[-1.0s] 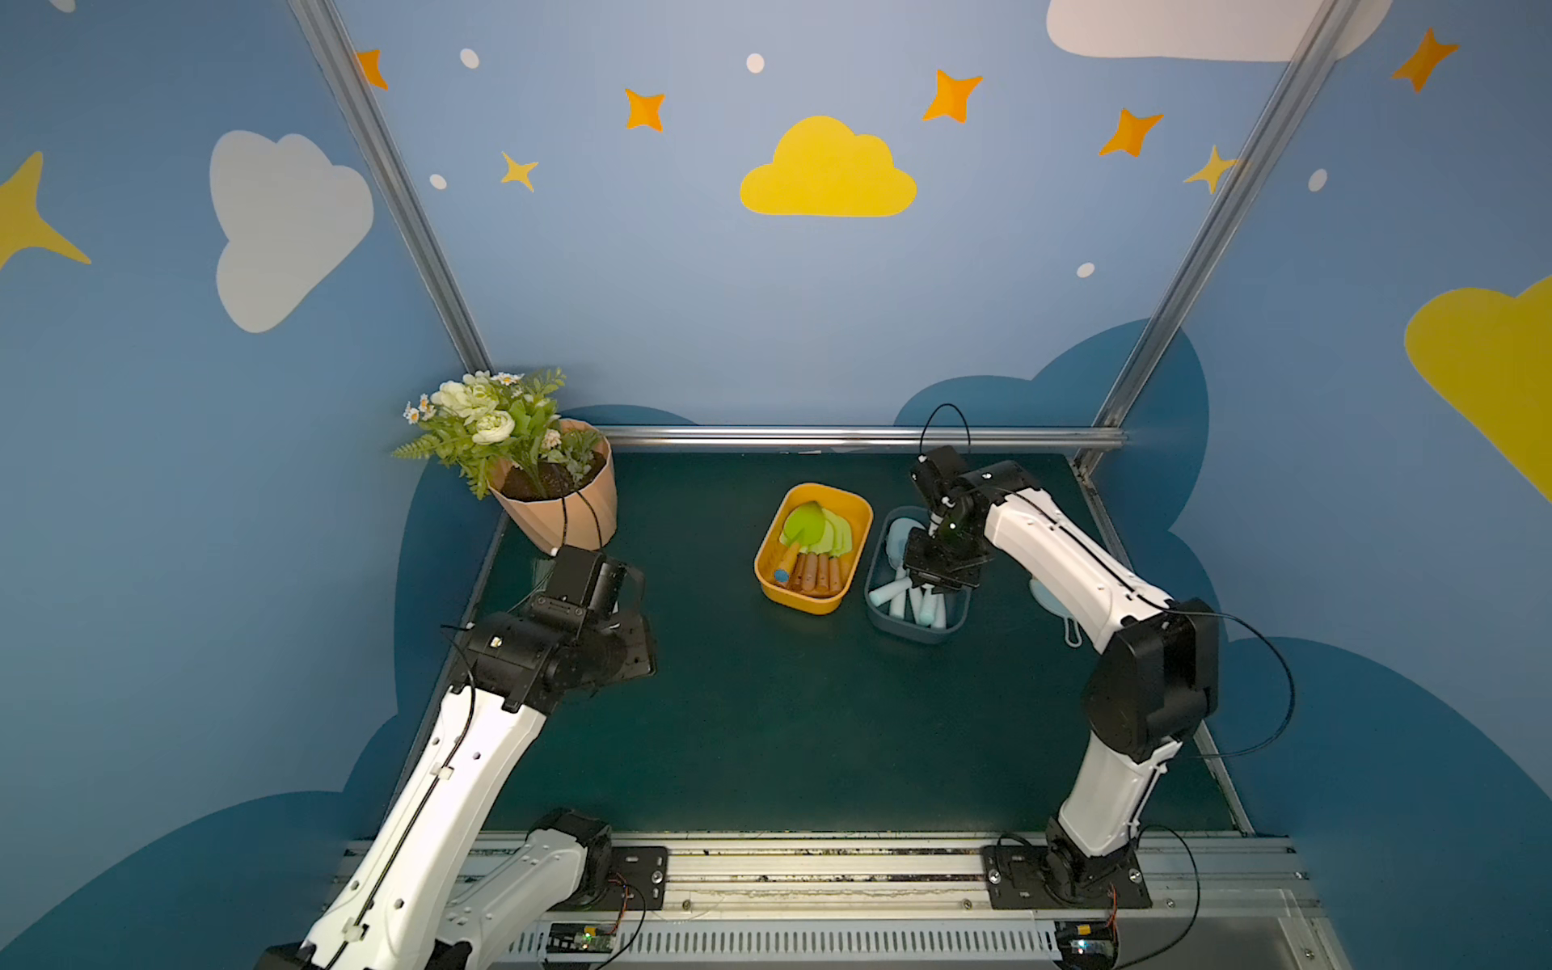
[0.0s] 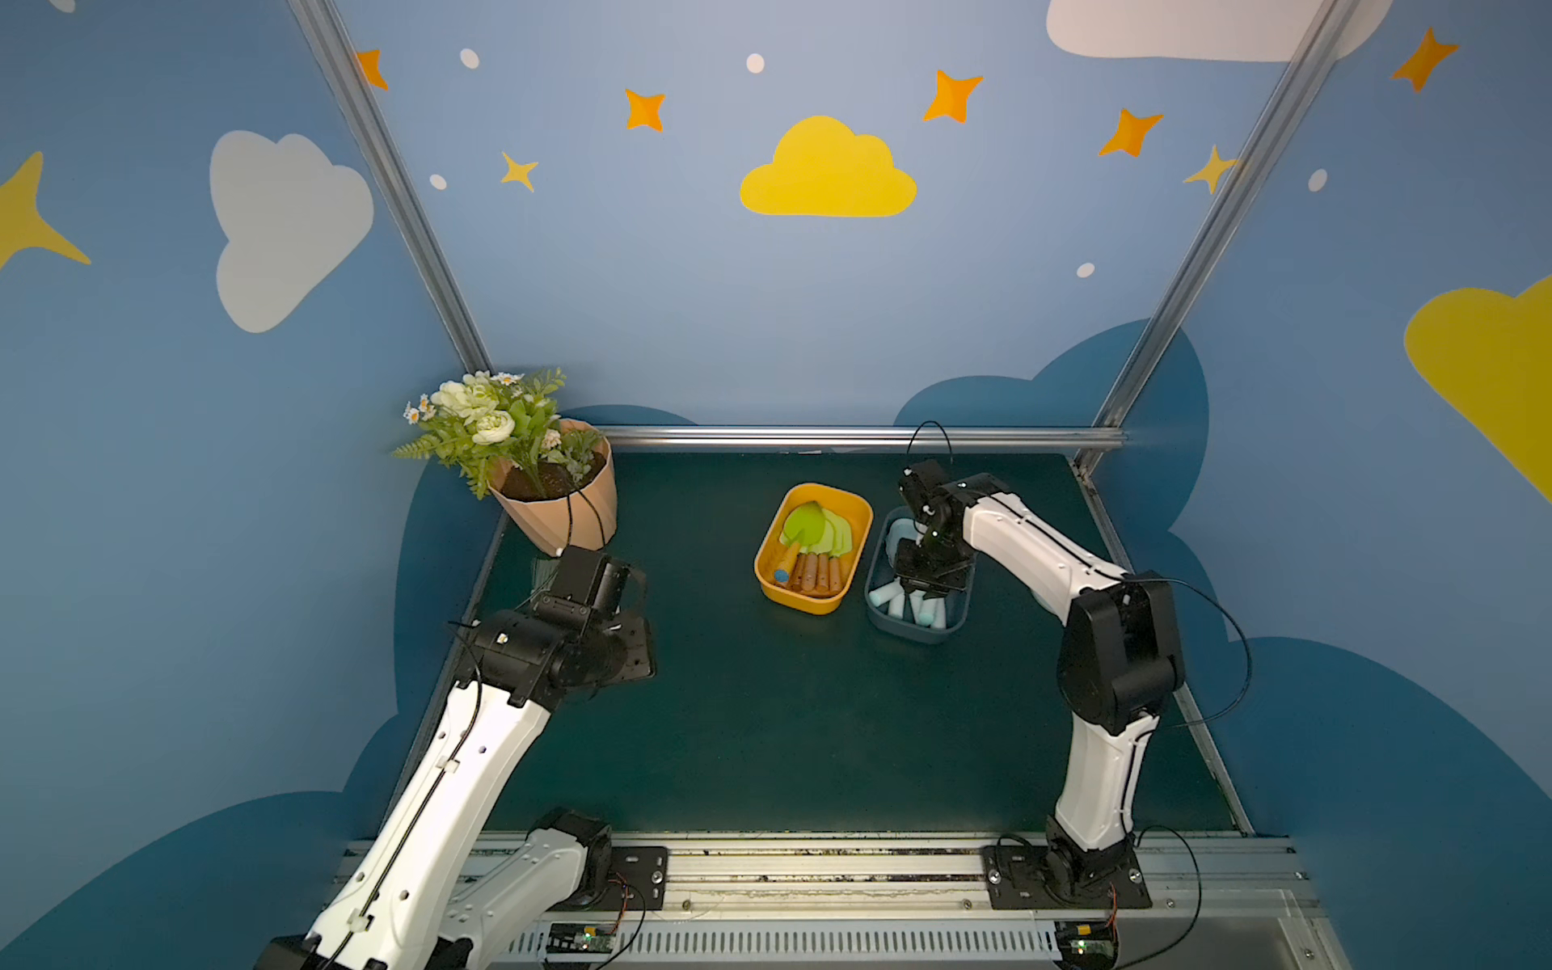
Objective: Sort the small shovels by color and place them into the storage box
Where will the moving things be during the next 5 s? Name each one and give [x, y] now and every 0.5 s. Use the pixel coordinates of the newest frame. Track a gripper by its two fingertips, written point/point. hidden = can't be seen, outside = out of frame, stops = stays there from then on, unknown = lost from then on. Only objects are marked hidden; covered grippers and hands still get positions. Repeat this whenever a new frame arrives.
left gripper: [572, 597]/[599, 599] [572, 597]/[599, 599] [572, 597]/[599, 599] [571, 596]/[600, 598] [563, 591]/[604, 593] [550, 575]/[604, 576] [538, 563]/[599, 563] [546, 580]/[572, 580] [566, 578]/[588, 578] [585, 566]/[607, 566] [589, 561]/[611, 561]
right gripper: [919, 589]/[936, 592] [919, 591]/[936, 593] [918, 593]/[937, 595] [909, 592]/[944, 595] [910, 575]/[958, 580] [961, 538]/[1010, 543] [1018, 517]/[1048, 519] [1043, 550]/[1067, 553] [1041, 555]/[1065, 557] [1031, 557]/[1055, 560] [1028, 556]/[1052, 558]

